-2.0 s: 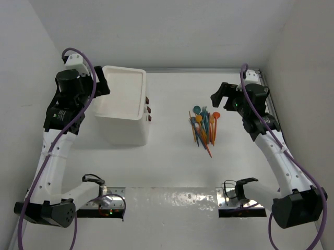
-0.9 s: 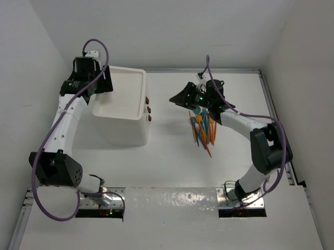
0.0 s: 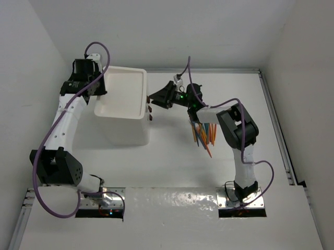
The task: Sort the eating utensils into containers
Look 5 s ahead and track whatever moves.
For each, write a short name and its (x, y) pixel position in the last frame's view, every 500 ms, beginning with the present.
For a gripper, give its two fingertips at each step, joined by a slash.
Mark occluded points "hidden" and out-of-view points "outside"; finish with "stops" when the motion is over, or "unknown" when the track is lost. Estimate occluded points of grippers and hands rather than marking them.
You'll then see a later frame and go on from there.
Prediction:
white drawer with brown handle: (130, 98) (130, 98) (137, 99) (145, 99) (152, 100) stops
red-orange spoon: (216, 125) (216, 125) (216, 125) (216, 125) (216, 125) (216, 125) (216, 125) (217, 125) (213, 111) (192, 80) (162, 97)
robot's left gripper: (103, 89)/(104, 89) (104, 88)/(105, 88) (104, 87)/(105, 87) (103, 87)/(105, 87) (103, 87)/(105, 87) (104, 87)/(105, 87) (104, 87)/(106, 87) (102, 86)/(110, 86) (91, 73)/(104, 72) (92, 81)/(106, 79) (91, 82)/(107, 80)
robot's right gripper: (150, 96)/(152, 101) (148, 97)/(149, 100) (151, 98)/(151, 98) (169, 98)/(169, 98) (177, 100)/(181, 104) (208, 108)/(214, 109) (215, 125)/(220, 126) (216, 127)/(219, 127) (221, 123)/(221, 123) (183, 77)/(183, 77) (156, 91)/(160, 92)

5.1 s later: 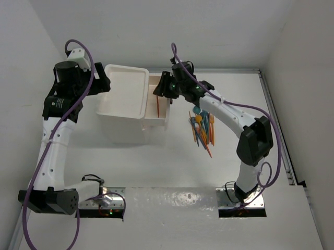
yellow-orange spoon: (201, 129) (201, 129) (201, 129) (202, 129) (202, 129) (202, 121) (191, 95) (159, 80) (147, 104) (146, 105) (144, 106)
robot's right gripper: (156, 91)/(162, 92) (198, 94)/(200, 94) (200, 117)/(202, 117) (200, 123)/(201, 122) (201, 123)/(201, 123) (202, 116)/(202, 116) (194, 81)/(194, 81) (157, 76)/(157, 76) (165, 86)/(169, 86) (200, 104)/(201, 104) (201, 118)/(202, 118)

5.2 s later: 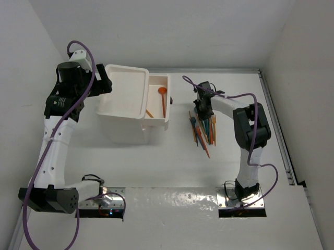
teal spoon: (201, 119) (201, 119) (201, 106) (176, 92) (156, 92) (153, 101) (153, 101) (153, 101) (153, 101) (153, 101) (148, 102)
dark blue spoon: (205, 125) (205, 125) (205, 125) (205, 125) (205, 125) (205, 125) (205, 125) (204, 125) (203, 116) (177, 80) (157, 95)
robot's right gripper: (201, 119)/(203, 119) (202, 119)/(202, 119) (203, 112)/(203, 112) (174, 81)/(174, 81) (158, 90)/(163, 92) (202, 93)/(204, 93) (205, 119)/(207, 118) (204, 121)/(205, 121) (204, 116)/(204, 116) (180, 67)/(180, 67) (157, 84)/(162, 86)

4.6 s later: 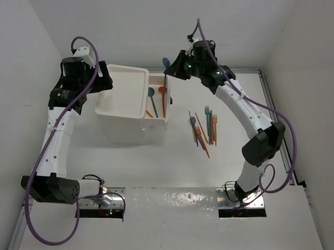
white drawer with brown handle: (153, 100) (153, 100) (153, 100) (153, 100) (152, 99) (143, 98) (132, 96) stops
red-orange spoon: (163, 101) (163, 99) (163, 99) (163, 99) (163, 99) (155, 99) hidden hidden hidden hidden hidden
teal spoon: (153, 101) (147, 103) (147, 103) (147, 103) (146, 103) hidden hidden hidden hidden hidden hidden
dark blue spoon: (165, 77) (154, 102) (153, 103) (154, 103) (154, 103) (145, 103) hidden hidden hidden hidden hidden
robot's left gripper: (93, 82)/(110, 80) (95, 84)/(109, 83) (102, 84)/(106, 84) (103, 84)/(105, 84) (103, 83)/(105, 83) (103, 82)/(105, 82) (104, 82)/(106, 82) (102, 83)/(104, 82) stops
robot's right gripper: (167, 71)/(167, 71) (157, 84)/(164, 86) (190, 92)/(195, 93) (179, 101)/(182, 102) (172, 97)/(173, 99) (162, 97)/(163, 99) (149, 97)/(151, 99) (149, 96)/(150, 98) (159, 105)/(161, 108) (154, 108)/(156, 112) (151, 105)/(152, 109)

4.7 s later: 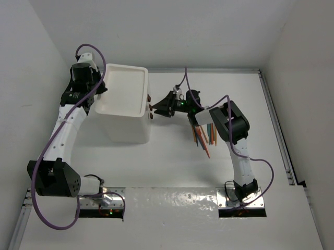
white drawer with brown handle: (133, 106) (134, 106) (136, 106) (144, 107) (152, 107) stops
yellow-orange fork: (216, 129) (216, 129) (216, 129) (216, 129) (216, 129) (216, 129) (216, 129) (216, 129) (216, 129) (208, 120) (171, 90)
robot's left gripper: (102, 84)/(104, 84) (102, 84)/(104, 84) (102, 84)/(104, 84) (102, 84)/(103, 84) (102, 85)/(104, 84) (100, 89)/(106, 88) (91, 80)/(106, 78) (91, 84)/(106, 81) (93, 87)/(108, 85) stops
robot's right gripper: (153, 107)/(155, 111) (151, 106)/(151, 107) (161, 105)/(161, 105) (172, 105)/(172, 105) (175, 105)/(175, 105) (185, 101)/(189, 103) (208, 116)/(211, 116) (216, 126)/(219, 126) (217, 129)/(218, 129) (218, 123)/(218, 123) (173, 82)/(173, 82)

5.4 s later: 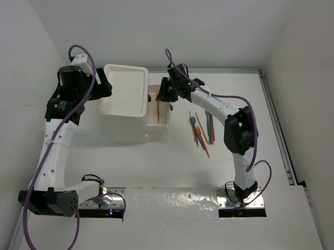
teal fork: (208, 120) (208, 120) (208, 120) (206, 120) (200, 112) (170, 86) (160, 106) (160, 109) stops
red-orange fork: (202, 142) (202, 142) (202, 142) (202, 142) (202, 142) (202, 142) (202, 142) (202, 142) (203, 142) (202, 140) (184, 119)
robot's right gripper: (158, 98)/(162, 99) (200, 97)/(203, 98) (207, 117)/(209, 117) (207, 119)/(209, 119) (204, 112)/(204, 112) (168, 82)/(168, 82) (171, 99)/(174, 99) (203, 131)/(205, 130) (204, 139)/(206, 139) (202, 140)/(204, 139) (198, 114)/(198, 114)

